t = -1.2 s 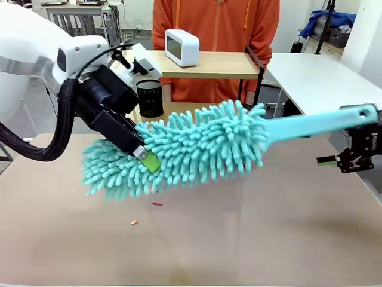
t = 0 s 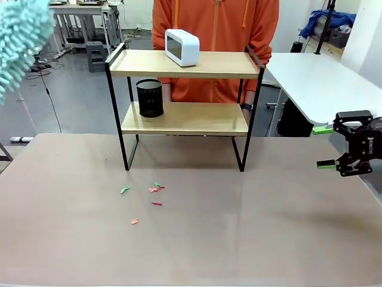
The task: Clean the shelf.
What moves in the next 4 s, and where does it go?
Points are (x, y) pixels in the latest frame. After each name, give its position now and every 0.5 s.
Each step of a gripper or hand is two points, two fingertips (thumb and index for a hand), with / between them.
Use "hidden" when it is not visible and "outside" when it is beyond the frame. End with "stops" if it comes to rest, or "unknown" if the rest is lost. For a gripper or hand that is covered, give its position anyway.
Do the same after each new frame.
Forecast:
turquoise microfiber duster: (17, 39) (27, 68) (38, 97) (47, 120) (47, 120) (64, 107) (127, 61) (170, 36) (179, 38)
hand on the left: outside outside outside (83, 98)/(75, 96) (84, 96)/(76, 94) (97, 92)/(90, 89) (140, 80)/(140, 82) (172, 75)/(176, 79) (180, 77)/(185, 81)
hand on the right: (241, 122)/(245, 130) (241, 121)/(244, 130) (240, 120)/(244, 129) (240, 120)/(244, 129) (240, 120)/(243, 129) (237, 120)/(240, 128) (231, 117)/(234, 127) (227, 117)/(230, 127) (226, 120)/(230, 129)
robot's left gripper: outside/(1, 72) (46, 115)/(47, 121) (50, 121)/(51, 126) (50, 121)/(50, 126) (45, 111)/(47, 138) (46, 113)/(48, 138) (71, 121)/(77, 151) (106, 142)/(107, 170) (100, 138)/(103, 166)

